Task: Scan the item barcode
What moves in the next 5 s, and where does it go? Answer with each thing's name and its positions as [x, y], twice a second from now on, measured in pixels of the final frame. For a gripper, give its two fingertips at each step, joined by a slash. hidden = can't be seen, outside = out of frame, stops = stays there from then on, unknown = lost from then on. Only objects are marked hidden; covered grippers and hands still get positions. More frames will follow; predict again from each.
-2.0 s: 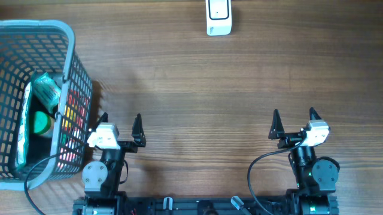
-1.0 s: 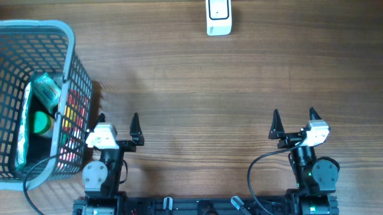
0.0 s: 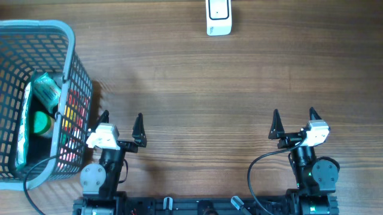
green 3M glove pack: [25, 124] [25, 124] hidden hidden [24, 124] [24, 124] [14, 120] [40, 76] [78, 90] [117, 97] [165, 96]
robot's left gripper: [107, 112]/[139, 114] [95, 91]/[132, 97] [60, 58]/[103, 52] outside/[1, 64] [14, 113]/[42, 94] [28, 111]/[28, 111] outside [24, 60]/[24, 60] [87, 104]/[87, 104] [126, 94]/[126, 94] [169, 86]/[169, 86]

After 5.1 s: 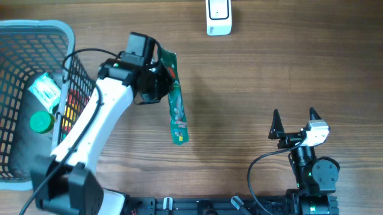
green 3M glove pack: [175, 96] [170, 107] [169, 112] stops
small jar with green lid: [43, 123] [43, 123] [43, 123] [43, 123] [44, 120] [43, 120] [41, 122] [39, 122] [50, 91] [65, 53] hidden
robot's left gripper: [172, 89]/[172, 88] [160, 103]/[170, 96] [110, 48]/[146, 37] outside/[6, 82] [37, 142]/[39, 113] [46, 143]/[48, 116] [54, 150]/[58, 123] [60, 152]/[63, 126] [19, 111]/[18, 80] [133, 81]/[156, 62] [190, 106]/[213, 102]

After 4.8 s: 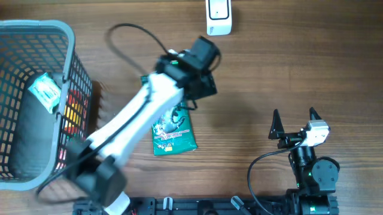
red sauce bottle with green nozzle: [74, 117] [74, 117] [74, 117] [74, 117] [74, 117] [74, 117] [74, 117] [70, 116] [57, 105] [59, 58] [161, 54]
light teal wipes packet: [45, 92] [45, 92] [45, 92] hidden [45, 92] [45, 92] [47, 93] [51, 90] [53, 89] [51, 90] [50, 91]
robot's left gripper: [180, 96]/[206, 88] [195, 107]/[219, 103] [190, 115]/[214, 111] [167, 58]/[203, 50] [16, 75]/[46, 38] outside/[32, 78] [49, 111]/[77, 97] [68, 121]/[90, 109] [66, 123]/[80, 115] [15, 56]/[32, 46] [172, 53]/[189, 57]

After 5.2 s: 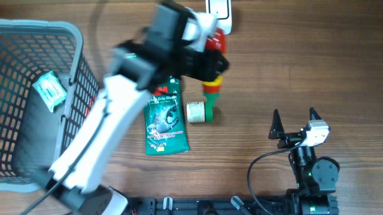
small jar with green lid: [199, 112] [199, 112] [195, 116] [189, 116] stops
red sauce bottle with green nozzle: [214, 66] [229, 97] [225, 112] [221, 113] stops
robot's left gripper: [209, 62]/[225, 67] [226, 95]/[241, 94] [219, 111]/[234, 110] [212, 111]/[233, 110] [197, 65]/[227, 63] [42, 70]/[72, 43] [17, 106]/[29, 77] [41, 116]/[55, 95] [48, 110]/[56, 99] [52, 108]/[53, 107] [34, 102]/[47, 90]

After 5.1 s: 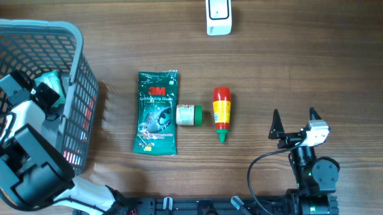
light teal wipes packet: [50, 90] [37, 77] [36, 58] [157, 68] [235, 94] [243, 105] [235, 108] stops
robot's left gripper: [35, 108]/[50, 94] [51, 94]/[51, 93] [15, 65]/[15, 65] [160, 68]/[160, 68] [243, 93]/[243, 93] [229, 105]/[233, 103] [231, 93]/[246, 89] [124, 44]/[151, 33] [18, 113]/[30, 76] [36, 138]/[36, 107] [65, 157]/[65, 136]

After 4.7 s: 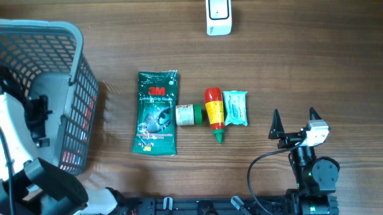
small pink packet: [71, 158] hidden hidden [22, 99] [127, 82] [213, 85] [258, 103] [251, 110] [248, 111] stops
robot's left gripper: [45, 145]/[45, 115] [69, 160]/[70, 140] [68, 152]/[68, 151] [15, 98]/[15, 97] [121, 74]/[121, 73] [228, 75]/[229, 75] [261, 103]/[262, 103] [254, 111]/[255, 111] [240, 103]/[261, 99] [185, 48]/[212, 37] [14, 101]/[37, 60]

